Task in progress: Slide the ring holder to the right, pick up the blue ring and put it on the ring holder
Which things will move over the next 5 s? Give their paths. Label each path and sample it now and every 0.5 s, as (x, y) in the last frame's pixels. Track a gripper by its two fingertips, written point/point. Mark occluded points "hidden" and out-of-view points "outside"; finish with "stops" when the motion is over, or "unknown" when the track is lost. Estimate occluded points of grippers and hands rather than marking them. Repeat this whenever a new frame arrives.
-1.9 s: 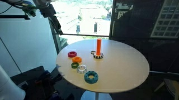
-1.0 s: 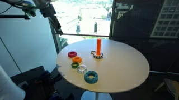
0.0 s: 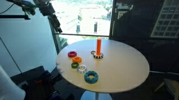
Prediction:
gripper: (61, 33)/(58, 32) (59, 32)/(57, 31) (62, 29)/(60, 26) (64, 30)/(63, 27) (68, 33)/(68, 30) (74, 38)/(73, 35) (79, 42)/(77, 38) (80, 41)/(78, 38) (84, 42)/(82, 38) (90, 42)/(88, 38) (96, 42)/(95, 39)

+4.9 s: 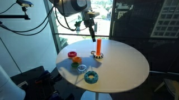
orange ring holder with striped base: (98, 50) (98, 50) (99, 50) (99, 49) (99, 49) (98, 50) (98, 50) (96, 51) (94, 52) (93, 53) (92, 53)
gripper: (94, 42)/(93, 38) (98, 44)/(97, 40) (99, 45)/(97, 41) (99, 42)/(97, 39) (101, 41)/(99, 39) (101, 42)/(100, 40) (101, 42)/(100, 41) (99, 43)/(99, 42) (97, 44)/(96, 42) (95, 44)/(95, 43) (94, 45)/(93, 43)

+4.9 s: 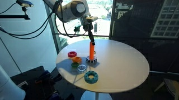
gripper: (94, 45)/(94, 43) (93, 45)/(92, 41) (91, 45)/(90, 41) (88, 47)/(87, 43) (90, 50)/(89, 46) (91, 58)/(91, 53) (93, 66)/(93, 60) (93, 67)/(93, 61) (93, 70)/(94, 63) (92, 77)/(93, 69) (92, 83)/(93, 74)

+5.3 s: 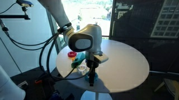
blue dotted ring: (91, 77) (91, 77) (93, 75) (96, 66) (95, 53) (93, 46) (91, 38) (91, 36) (91, 37) (91, 39) (91, 40)
gripper: (92, 86)/(92, 76) (91, 86)/(92, 79) (92, 83)/(93, 79) (96, 74)/(96, 70) (95, 59)/(95, 56) (93, 48)/(93, 46) (91, 41)/(91, 40) (91, 40)/(90, 38) (91, 42)/(91, 40) (92, 44)/(91, 42) (91, 44)/(91, 43)

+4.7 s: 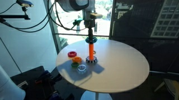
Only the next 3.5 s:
blue dotted ring: (91, 40) (92, 40) (92, 44) (91, 54) (91, 57) stops
gripper: (91, 44)/(91, 43) (92, 44)/(92, 43) (92, 44)/(92, 43) (91, 45)/(91, 42) (90, 46)/(90, 42) (88, 46)/(86, 43) (82, 46)/(80, 43) (75, 43)/(73, 40)

